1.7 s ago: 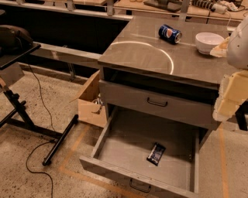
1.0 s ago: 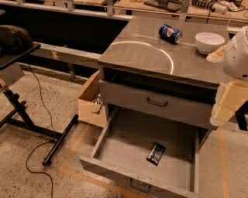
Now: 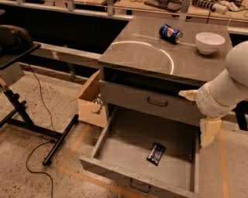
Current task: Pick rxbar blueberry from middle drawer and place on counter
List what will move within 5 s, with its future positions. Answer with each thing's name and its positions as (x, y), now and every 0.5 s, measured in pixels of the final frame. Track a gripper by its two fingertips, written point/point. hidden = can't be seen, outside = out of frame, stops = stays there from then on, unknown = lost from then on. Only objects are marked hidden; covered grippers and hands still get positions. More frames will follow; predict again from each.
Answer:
robot gripper with yellow fingers: (179, 93)/(203, 145) (176, 96)/(202, 145) (172, 99)/(201, 144) (170, 104)/(202, 145) (169, 115)/(204, 149) (166, 123)/(203, 153) (161, 128)/(196, 157) (156, 131)/(189, 159) (151, 134)/(182, 159) (147, 136)/(177, 159) (144, 137)/(173, 159)

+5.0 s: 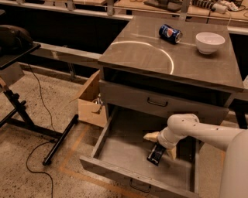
robot gripper with yellow fingers: (144, 137)/(173, 159) (143, 139)/(172, 161) (142, 141)/(171, 163) (142, 143)/(169, 163) (145, 146)/(165, 161) (148, 150)/(161, 159) (149, 152)/(159, 158) (151, 154)/(159, 157) (157, 154)/(162, 158) (155, 152)/(160, 156) (153, 151)/(162, 158)

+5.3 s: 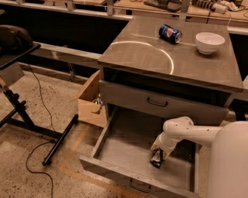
blue rxbar snack bar: (159, 157) (159, 157) (159, 157) (159, 157) (159, 157) (158, 157) (157, 155) (159, 153) (163, 153) (170, 152) (174, 149)
robot gripper with yellow fingers: (151, 150)/(164, 159) (146, 142)/(172, 161) (145, 142)/(173, 162) (146, 145)/(170, 162) (147, 148)/(168, 162) (152, 152)/(165, 160) (152, 151)/(163, 158) (154, 149)/(165, 158) (158, 148)/(169, 157) (165, 146)/(175, 156) (169, 144)/(179, 154)

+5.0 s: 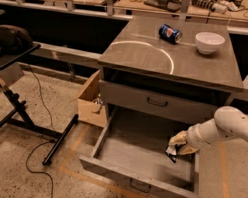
blue rxbar snack bar: (174, 149) (178, 146) (186, 140) (192, 122) (194, 112) (195, 99) (198, 72) (195, 57) (184, 47) (174, 41) (164, 42)
robot gripper with yellow fingers: (169, 144)/(179, 154) (173, 140)/(183, 150) (182, 132)/(191, 143) (190, 114)/(196, 127) (192, 104)/(198, 118) (193, 92)/(199, 106) (197, 66)/(201, 81) (194, 50)/(198, 65) (183, 41)/(188, 55) (172, 35)/(177, 47) (161, 35)/(167, 47)

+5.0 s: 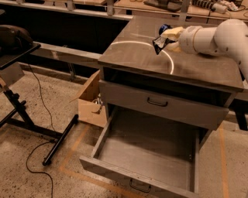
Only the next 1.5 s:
blue rxbar snack bar: (164, 42) (158, 51) (155, 53) (155, 53)
robot gripper with yellow fingers: (161, 35)/(167, 47) (161, 29)/(169, 53) (165, 16)/(181, 58) (181, 7)/(194, 53)

